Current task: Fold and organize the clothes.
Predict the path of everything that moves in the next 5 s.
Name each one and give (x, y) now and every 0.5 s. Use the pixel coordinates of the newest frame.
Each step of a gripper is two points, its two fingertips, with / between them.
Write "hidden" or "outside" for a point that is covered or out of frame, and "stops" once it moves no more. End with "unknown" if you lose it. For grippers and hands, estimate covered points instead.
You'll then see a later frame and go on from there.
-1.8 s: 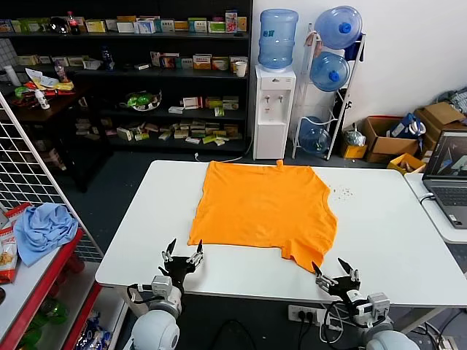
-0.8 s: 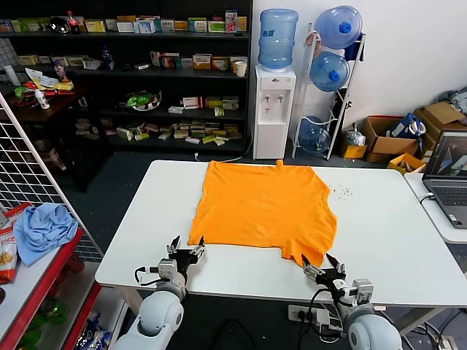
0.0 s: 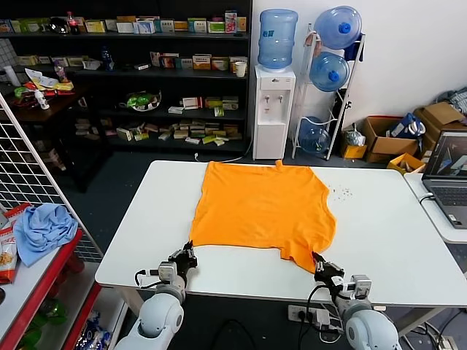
orange T-shirt: (266, 210) (263, 214) (264, 226) (265, 218) (266, 214) (267, 211) (267, 211) (267, 214) (268, 221) (269, 227) (269, 232)
robot's left gripper: (189, 242)/(191, 242) (186, 247)/(188, 247) (179, 247)/(180, 247) (185, 234)/(187, 234) (194, 222)/(195, 222) (191, 218)/(200, 220) (177, 229)/(200, 233) (179, 234)/(198, 236) (190, 237)/(195, 238) (189, 247)/(191, 247) (185, 265)/(186, 265)
robot's right gripper: (315, 254)/(313, 254) (326, 258)/(324, 258) (338, 264)/(336, 264) (338, 239)/(336, 239) (332, 224)/(330, 224) (338, 220)/(327, 223) (348, 240)/(323, 246) (340, 249)/(324, 253) (337, 254)/(335, 255) (347, 259)/(344, 259) (349, 279)/(347, 280)

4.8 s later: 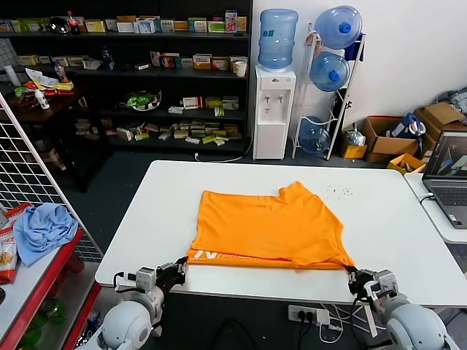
orange T-shirt: (269, 231) (270, 234) (270, 237) (270, 241) (270, 241) (270, 241) (270, 242) (269, 244) (269, 246) (269, 252) (269, 255)
robot's left gripper: (186, 257)/(188, 257) (183, 266)/(189, 267) (178, 244)/(199, 250) (185, 206)/(208, 211) (194, 189)/(216, 191) (195, 198)/(216, 199) (203, 201)/(213, 201) (205, 198)/(206, 199) (195, 205)/(197, 206) (195, 230)/(197, 230) (192, 244)/(202, 246)
robot's right gripper: (348, 272)/(346, 272) (355, 277)/(345, 280) (362, 247)/(336, 253) (356, 211)/(331, 214) (341, 197)/(319, 197) (324, 203)/(306, 204) (314, 204)/(308, 204) (319, 200)/(317, 200) (335, 213)/(333, 213) (337, 245)/(335, 246) (342, 255)/(332, 258)

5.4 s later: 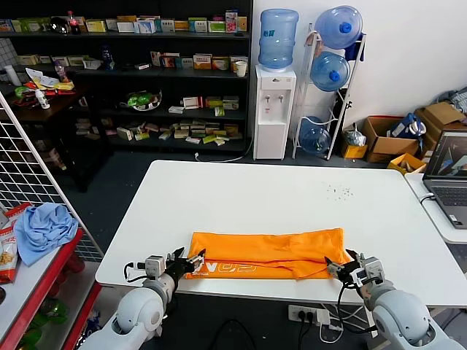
orange T-shirt: (269, 255) (269, 255) (268, 256) (237, 249) (199, 239) (218, 241) (225, 242) (229, 243) stops
robot's left gripper: (184, 248)/(205, 250) (189, 254)/(205, 255) (200, 254)/(203, 254) (172, 234)/(174, 234) (133, 216)/(135, 216) (182, 217)/(185, 217) (226, 223)/(228, 223) (247, 227)/(257, 228) (226, 224)/(250, 224) (189, 227)/(211, 230) (182, 231)/(202, 234)
robot's right gripper: (349, 253)/(326, 260) (351, 252)/(324, 260) (349, 253)/(323, 261) (345, 247)/(318, 255) (343, 243)/(315, 250) (345, 245)/(318, 250) (344, 247)/(316, 252) (343, 248)/(315, 253) (343, 247)/(315, 253) (343, 249)/(316, 256) (345, 249)/(319, 257)

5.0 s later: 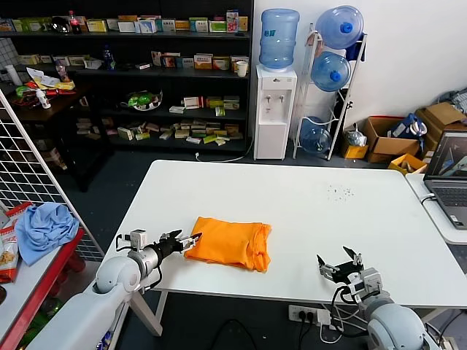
orange T-shirt: (230, 244) (230, 244) (231, 244) (194, 238) (157, 231) (119, 222) (82, 211) (117, 215) (139, 219) (186, 223) (225, 225)
robot's left gripper: (182, 231)/(202, 234) (187, 236)/(207, 238) (200, 238)/(208, 239) (197, 236)/(199, 236) (151, 229)/(153, 229) (87, 209)/(89, 210) (68, 193)/(70, 194) (111, 203)/(114, 204) (157, 212)/(159, 213) (209, 219)/(211, 220) (260, 218)/(266, 219)
robot's right gripper: (345, 249)/(319, 257) (344, 247)/(317, 256) (342, 248)/(315, 256) (339, 246)/(312, 255) (330, 243)/(303, 251) (322, 239)/(296, 247) (318, 241)/(292, 249) (320, 245)/(294, 253) (325, 248)/(299, 256) (334, 251)/(307, 259) (341, 249)/(314, 257)

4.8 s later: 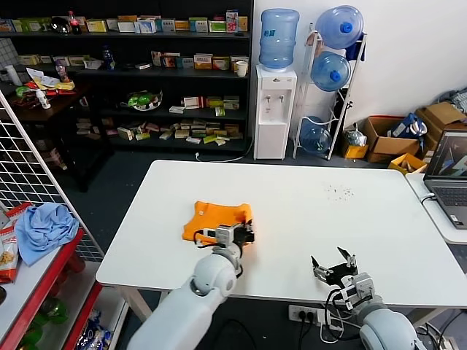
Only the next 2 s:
orange T-shirt: (219, 224) (235, 227) stops
robot's left gripper: (244, 219)/(246, 220) (264, 211)/(278, 209) (207, 211)/(232, 214) (171, 218)/(198, 225) (166, 220)/(193, 228)
robot's right gripper: (339, 250)/(313, 259) (343, 246)/(316, 254) (346, 240)/(319, 246) (350, 226)/(321, 231) (357, 226)/(327, 229)

